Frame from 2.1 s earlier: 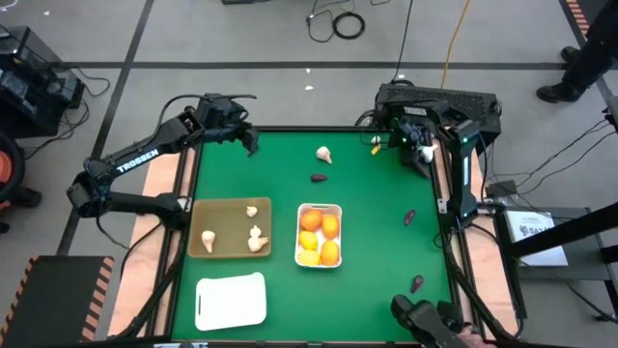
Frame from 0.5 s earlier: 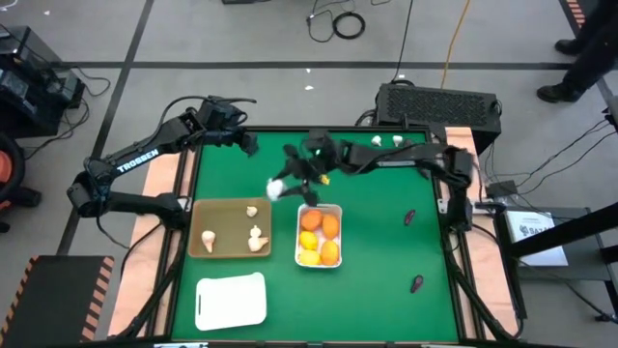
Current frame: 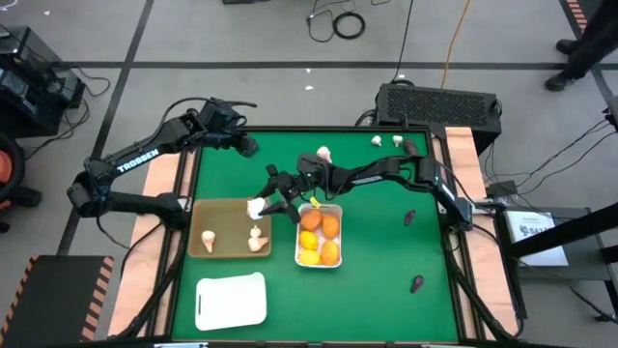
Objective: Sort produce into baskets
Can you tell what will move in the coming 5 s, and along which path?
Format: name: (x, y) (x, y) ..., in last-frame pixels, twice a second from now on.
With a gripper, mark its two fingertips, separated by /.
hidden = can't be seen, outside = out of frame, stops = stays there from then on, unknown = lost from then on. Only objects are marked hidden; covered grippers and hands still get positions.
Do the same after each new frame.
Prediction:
large white garlic bulb: (256, 207) (257, 225) (242, 221) stops
small round garlic bulb: (255, 231) (221, 236) (222, 229) stops
small white garlic bulb: (376, 140) (376, 140) (376, 140) (376, 140) hidden hidden hidden hidden (263, 193) (256, 200) (262, 211)
robot's left gripper: (242, 137)/(250, 141) (244, 133)/(252, 138) (245, 136)/(253, 140) (258, 138)/(266, 142) (263, 141)/(270, 144) (272, 158)/(279, 158) (272, 168)/(279, 171) (248, 155)/(253, 163) (241, 157)/(245, 164) stops
robot's right gripper: (258, 212)/(253, 201) (256, 212)/(251, 195) (297, 162)/(304, 148) (367, 132)/(382, 126) (369, 139)/(383, 134) (370, 148)/(383, 141) (371, 142)/(378, 139) (330, 155)/(335, 154) (267, 188)/(270, 184) (248, 202)/(251, 194) (250, 201)/(255, 188)

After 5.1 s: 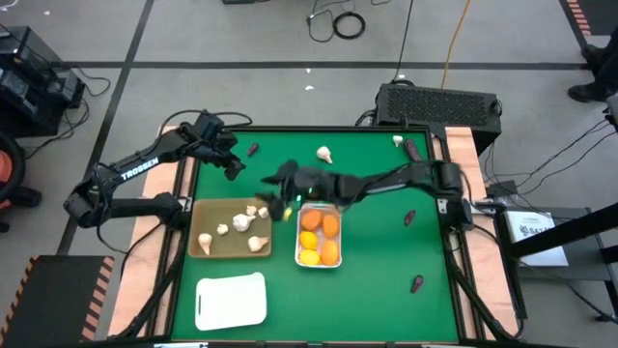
small white garlic bulb: (397, 140) hidden hidden (397, 140) hidden hidden hidden (271, 189) (250, 210) hidden (253, 224)
robot's left gripper: (241, 162)/(246, 168) (254, 159)/(259, 164) (268, 157)/(272, 160) (269, 161)/(275, 164) (270, 162)/(275, 166) (269, 162)/(275, 166) (267, 162)/(273, 167) (244, 159)/(252, 164) (238, 158)/(245, 164) (236, 170)/(242, 176) (244, 175)/(251, 180)
robot's right gripper: (255, 192)/(261, 180) (349, 142)/(361, 136) (390, 133)/(404, 126) (392, 143)/(405, 134) (391, 148)/(400, 143) (389, 145)/(392, 143) (340, 167)/(343, 164) (269, 192)/(270, 187) (246, 215)/(248, 211) (248, 226)/(250, 215) (278, 221)/(280, 211)

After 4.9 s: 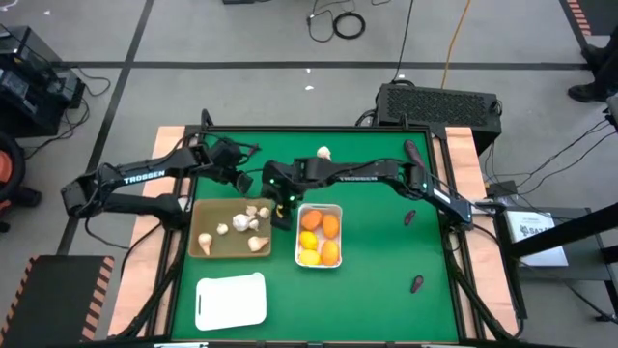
pinkish garlic bulb: (323, 154) hidden (323, 154) (323, 154) (323, 154) (323, 154) (323, 153) (323, 149) (304, 163) (274, 188) (242, 212)
robot's left gripper: (241, 176)/(248, 181) (264, 165)/(270, 169) (299, 166)/(304, 170) (322, 143)/(329, 148) (318, 140)/(326, 145) (321, 144)/(332, 152) (315, 148)/(327, 158) (317, 146)/(326, 154) (313, 148)/(319, 153) (282, 175)/(284, 181) (235, 208)/(238, 215)
robot's right gripper: (271, 223)/(274, 213) (319, 204)/(321, 193) (340, 168)/(343, 158) (374, 134)/(380, 123) (379, 137)/(385, 127) (378, 138)/(385, 127) (378, 138)/(384, 128) (378, 139)/(384, 128) (378, 138)/(384, 127) (374, 135)/(380, 124) (354, 142)/(359, 131)

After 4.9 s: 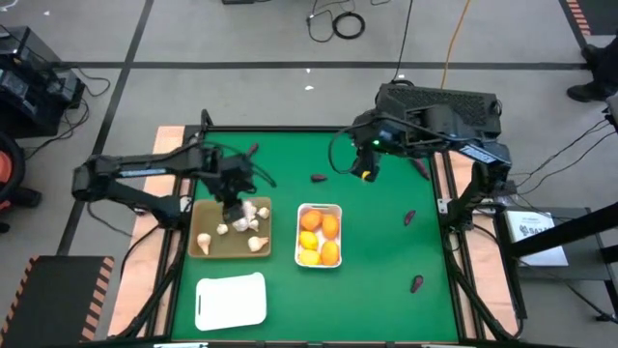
pinkish garlic bulb: (247, 210) (232, 234) (237, 247) stops
small purple eggplant: (319, 178) (319, 178) (319, 178) (319, 178) (319, 178) (319, 178) (319, 178) (319, 178) (318, 178) (308, 180) (281, 202)
robot's left gripper: (240, 205)/(242, 211) (219, 222)/(224, 232) (233, 224)/(236, 236) (277, 186)/(281, 199) (312, 179)/(315, 191) (324, 179)/(326, 192) (316, 171)/(319, 184) (318, 168)/(322, 181) (315, 174)/(318, 183) (307, 177)/(309, 182) (255, 225)/(255, 231)
robot's right gripper: (356, 143)/(361, 131) (345, 144)/(349, 133) (333, 148)/(337, 138) (341, 154)/(345, 144) (370, 160)/(375, 151) (363, 194)/(368, 188) (358, 198)/(363, 192) (357, 197)/(362, 191) (357, 197)/(362, 191) (357, 197)/(362, 191) (352, 190)/(356, 184)

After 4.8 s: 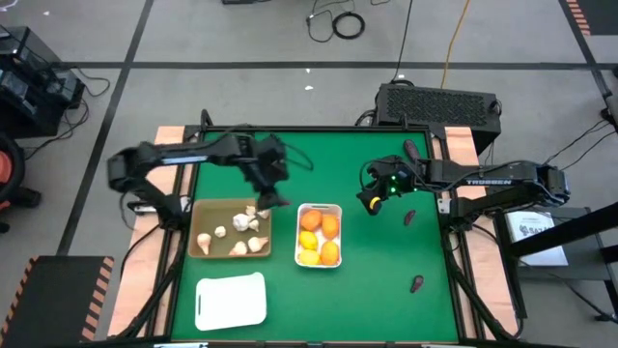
small purple eggplant: (281, 202) hidden hidden hidden hidden (234, 295) stops
small purple eggplant: (409, 217) (409, 217) (409, 217) (409, 217) (409, 217) (409, 217) (409, 217) (409, 217) (407, 217) hidden (293, 203)
robot's left gripper: (279, 200)/(280, 205) (242, 256)/(242, 262) (229, 282)/(230, 289) (230, 285)/(230, 297) (243, 280)/(245, 297) (295, 235)/(302, 250) (301, 231)/(304, 247) (289, 230)/(291, 248) (275, 217)/(277, 235) (258, 190)/(261, 208) (226, 164)/(234, 179)
robot's right gripper: (356, 196)/(361, 190) (343, 183)/(347, 175) (342, 183)/(346, 176) (342, 211)/(346, 206) (358, 219)/(363, 213) (404, 200)/(413, 195) (404, 214)/(419, 207) (402, 219)/(419, 213) (399, 220)/(407, 217) (386, 209)/(387, 209) (317, 183)/(317, 183)

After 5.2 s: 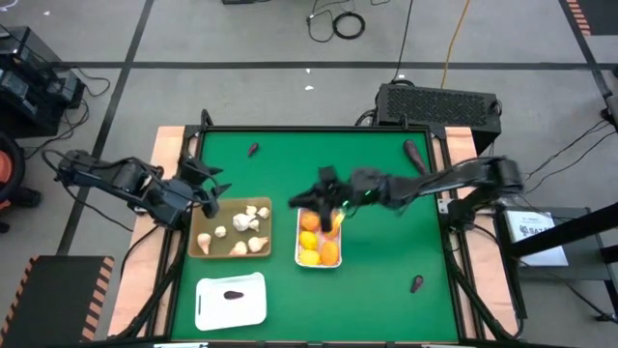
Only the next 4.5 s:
small purple eggplant: (293, 203) (250, 262) (235, 284) (237, 291) (248, 293) (256, 300) (262, 307) stops
robot's left gripper: (223, 170)/(231, 184) (226, 171)/(234, 183) (228, 175)/(235, 187) (232, 177)/(238, 190) (233, 176)/(239, 188) (232, 175)/(239, 187) (229, 159)/(239, 168) (238, 135)/(249, 141) (245, 142)/(255, 147) (245, 145)/(255, 152)
robot's right gripper: (291, 199)/(291, 199) (244, 260)/(244, 259) (228, 287)/(227, 285) (231, 294)/(230, 291) (243, 293)/(241, 289) (243, 288)/(240, 282) (266, 277)/(265, 274) (315, 259)/(318, 249) (339, 240)/(342, 230) (339, 232)/(342, 222)

